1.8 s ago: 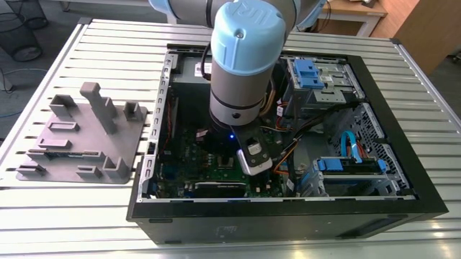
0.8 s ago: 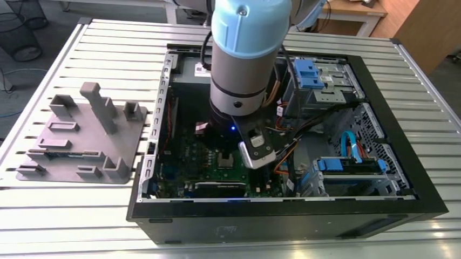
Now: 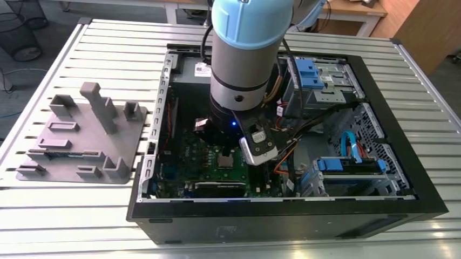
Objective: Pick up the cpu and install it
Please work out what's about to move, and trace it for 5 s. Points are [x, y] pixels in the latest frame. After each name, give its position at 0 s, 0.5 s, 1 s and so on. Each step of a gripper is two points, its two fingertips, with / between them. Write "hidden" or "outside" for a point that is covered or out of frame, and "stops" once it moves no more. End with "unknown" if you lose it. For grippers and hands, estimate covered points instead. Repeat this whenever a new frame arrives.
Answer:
gripper: [229, 156]/[229, 156] [229, 155]/[229, 155] [229, 154]/[229, 154] [230, 151]/[229, 151] [230, 151]/[229, 151] [231, 151]/[231, 151] [236, 151]/[236, 151] [243, 151]/[243, 151] [246, 151]/[246, 151] stops

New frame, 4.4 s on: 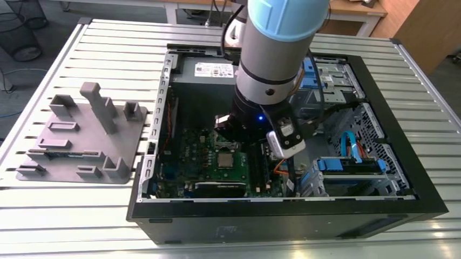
gripper: [246, 152]/[246, 152] [247, 152]/[246, 152] [247, 152]/[246, 152] [247, 152]/[246, 152] [246, 152]/[246, 152] [247, 152]/[246, 152] [247, 151]/[246, 151] [246, 148]/[246, 148] [249, 146]/[248, 146] [253, 143]/[253, 143] [253, 140]/[253, 140]

